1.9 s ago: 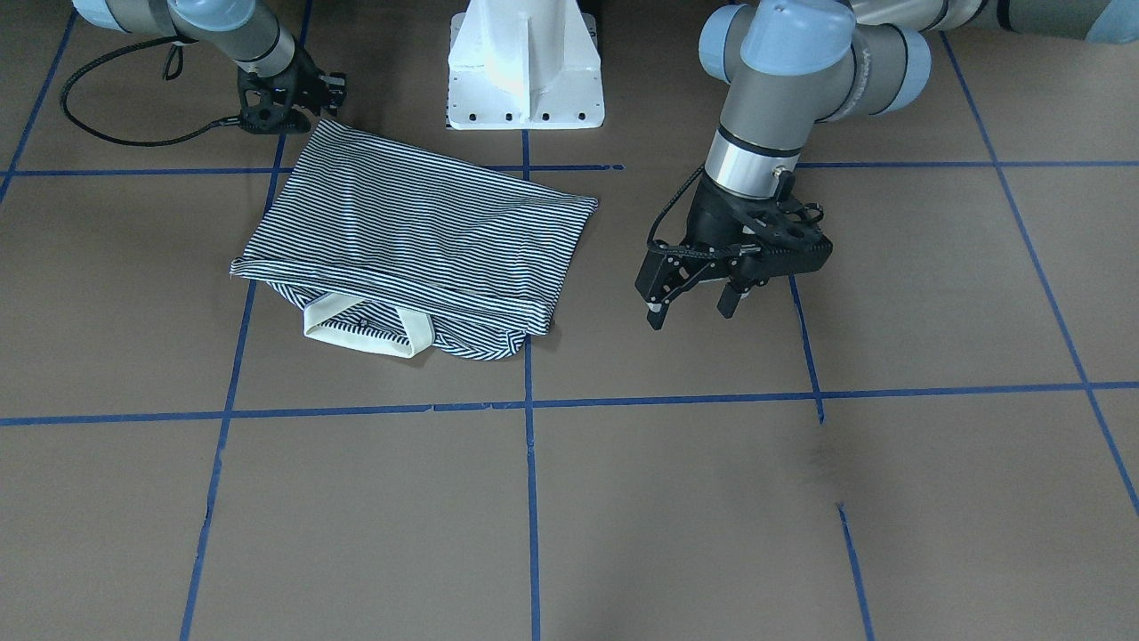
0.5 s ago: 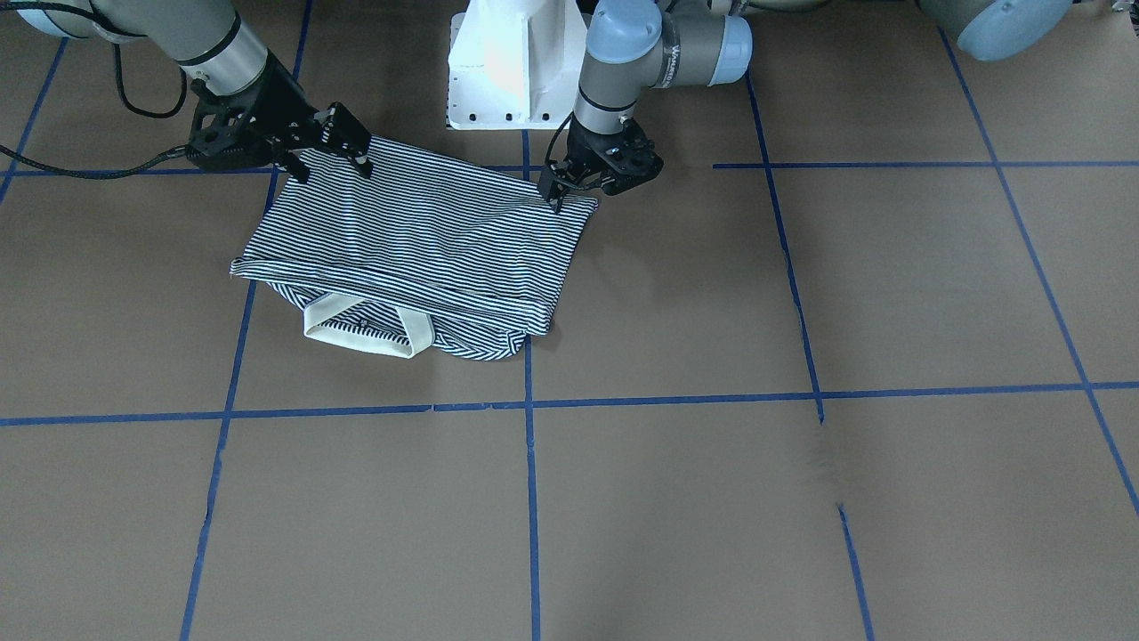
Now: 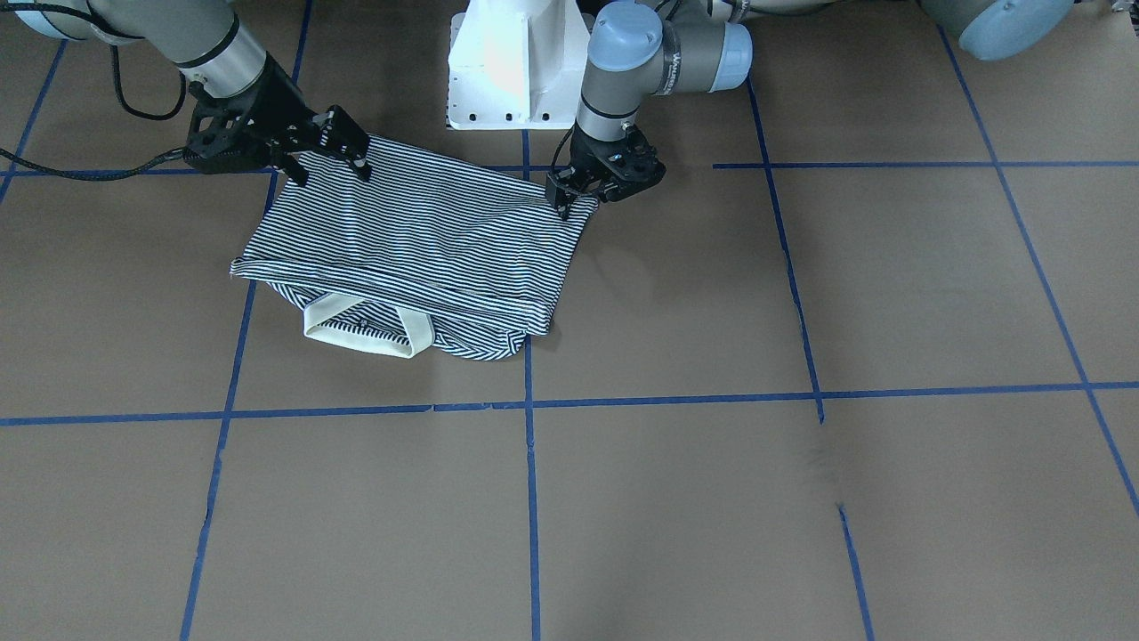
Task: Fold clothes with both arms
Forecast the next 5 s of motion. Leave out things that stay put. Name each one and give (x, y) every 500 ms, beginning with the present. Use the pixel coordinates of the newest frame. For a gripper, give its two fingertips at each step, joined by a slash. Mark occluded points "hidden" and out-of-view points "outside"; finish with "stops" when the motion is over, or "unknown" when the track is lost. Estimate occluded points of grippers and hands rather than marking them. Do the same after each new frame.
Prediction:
striped shirt with white collar: (420, 246) (423, 251) (426, 255) (457, 280) (493, 310) (521, 335) (529, 353) (538, 371) stops
robot's left gripper: (599, 202)/(561, 217) (579, 209)/(575, 210) (594, 233)/(592, 234) (644, 296)/(643, 297) (667, 376)/(666, 376) (639, 460)/(637, 461) (642, 505)/(640, 505) (688, 525)/(640, 535) (718, 487)/(652, 501) (755, 409)/(687, 416) (762, 400)/(695, 406)
robot's right gripper: (367, 178)/(309, 183) (365, 179)/(307, 184) (355, 186)/(297, 189) (346, 192)/(287, 195) (345, 193)/(286, 195) (343, 197)/(284, 199) (341, 208)/(283, 208) (340, 220)/(281, 220) (389, 236)/(328, 237) (472, 242)/(409, 239) (493, 237)/(433, 237)

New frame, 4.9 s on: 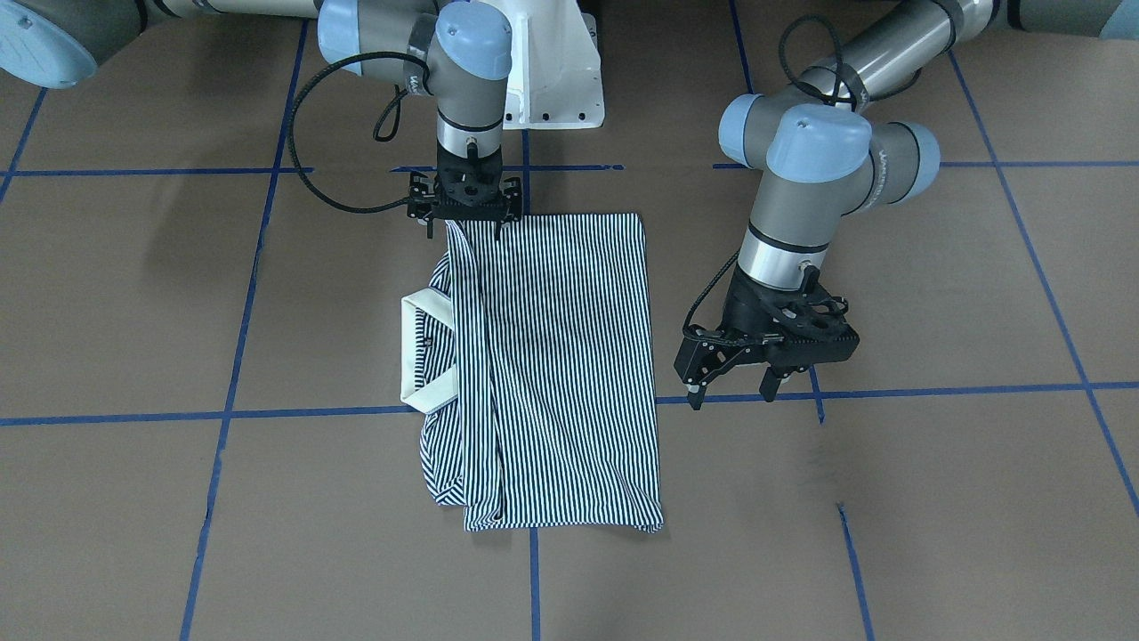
robot's right gripper: (494, 237)/(434, 236) (482, 241)/(425, 246) (478, 242)/(422, 248) (466, 249)/(409, 256) (438, 265)/(379, 272) (403, 267)/(340, 277) (458, 282)/(396, 293) (474, 289)/(415, 300) (471, 288)/(413, 299) (466, 290)/(408, 301) (454, 300)/(394, 310)

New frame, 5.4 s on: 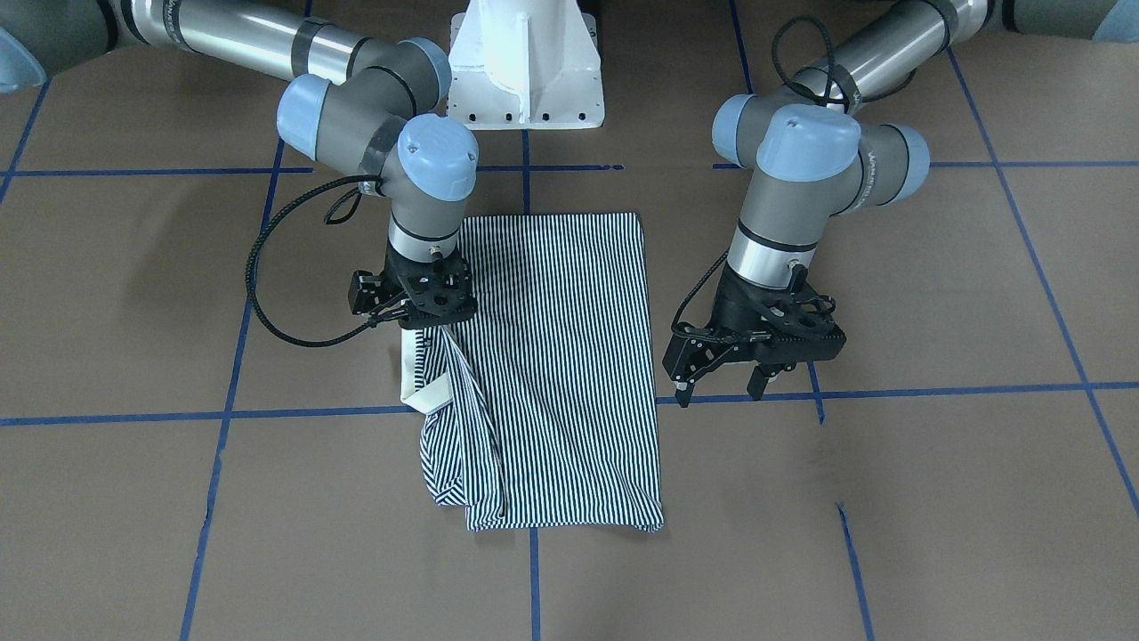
robot's left gripper: (750, 398)/(683, 404) (748, 398)/(681, 403) (752, 398)/(685, 403) (754, 398)/(687, 403) (755, 399)/(689, 404) (754, 399)/(687, 404) (750, 397)/(683, 402) (749, 395)/(682, 400) (727, 365)/(663, 371) (686, 313)/(628, 326) (636, 239)/(589, 261)
robot's right gripper: (436, 314)/(373, 324) (390, 335)/(323, 347) (453, 353)/(383, 367) (507, 383)/(442, 397) (489, 378)/(427, 391) (464, 385)/(402, 399) (363, 436)/(290, 453) (384, 455)/(303, 476) (416, 404)/(336, 423) (385, 346)/(309, 357) (405, 311)/(331, 318)

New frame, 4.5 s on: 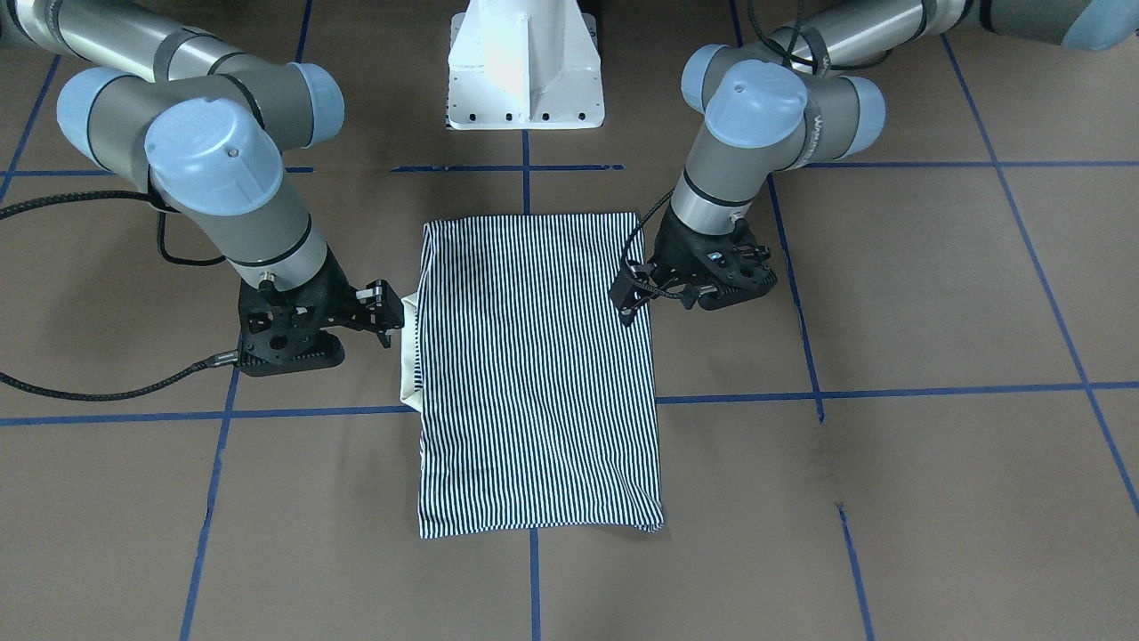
robot's left gripper: (682, 309)/(625, 323) (635, 233)/(588, 256) (649, 205)/(605, 230) (653, 212)/(610, 237) (650, 210)/(608, 236) (652, 214)/(611, 240) (647, 221)/(615, 241) (633, 229)/(621, 236) stops
robot's right gripper: (386, 343)/(310, 354) (406, 309)/(332, 316) (411, 298)/(338, 306) (410, 299)/(337, 306) (411, 298)/(338, 306) (411, 298)/(337, 306) (409, 299)/(335, 307) (407, 301)/(333, 308) (407, 302)/(333, 309) (423, 291)/(352, 291) (475, 255)/(419, 234)

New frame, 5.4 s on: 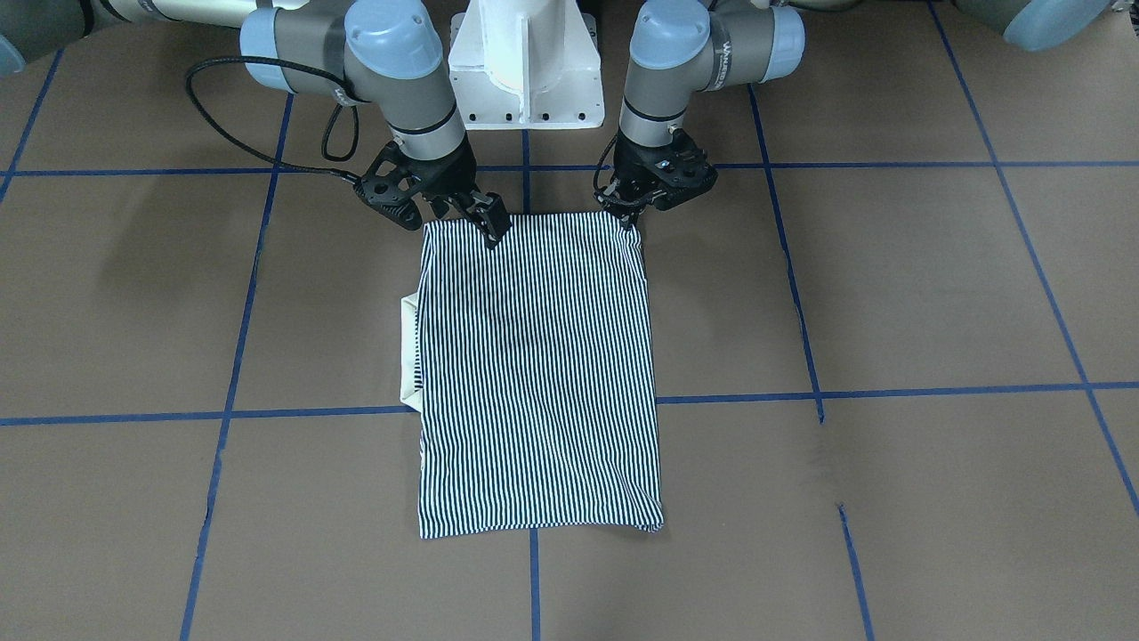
striped shirt with white collar: (536, 376) (536, 374) (536, 374) (536, 374) (536, 373) (536, 372) (536, 370) (534, 367) (536, 353) (541, 327) (547, 309)
robot's left gripper: (626, 229)/(625, 229) (627, 222)/(626, 222) (626, 221)/(625, 221) (626, 221)/(625, 221) (627, 221)/(626, 222) (627, 222)/(626, 222) (627, 223)/(626, 223) (627, 223)/(626, 224) (617, 212)/(616, 212) (597, 162)/(596, 163) (611, 145)/(611, 145)
robot's right gripper: (493, 244)/(445, 216) (499, 241)/(456, 211) (499, 244)/(457, 213) (494, 248)/(453, 217) (492, 248)/(453, 218) (489, 246)/(458, 223) (489, 243)/(465, 225) (482, 237)/(476, 233) (484, 230)/(481, 228) (496, 197)/(493, 195) (490, 179)/(486, 177)

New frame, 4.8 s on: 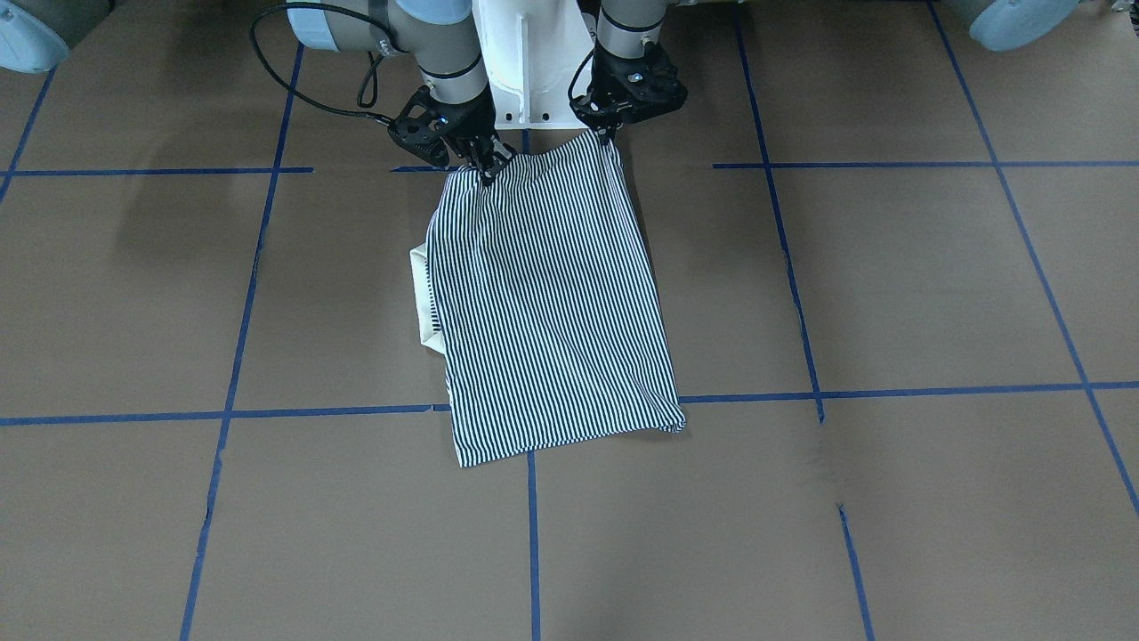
striped shirt with white collar: (546, 304) (548, 316) (550, 328) (552, 341) (554, 359) (555, 377) stops
robot's left gripper: (605, 144)/(604, 144) (619, 159)/(618, 160) (624, 192)/(623, 192) (629, 226)/(628, 226) (659, 313)/(657, 314) (737, 400)/(707, 416) (773, 401)/(719, 427) (695, 344)/(647, 372) (614, 298)/(567, 323) (605, 336)/(556, 358) (647, 427)/(595, 447)
robot's right gripper: (490, 183)/(487, 181) (499, 185)/(495, 183) (497, 228)/(494, 227) (510, 275)/(507, 273) (524, 380)/(520, 379) (517, 482)/(474, 469) (514, 497)/(448, 476) (429, 530)/(356, 513) (330, 543)/(254, 533) (319, 544)/(243, 534) (319, 543)/(243, 533)

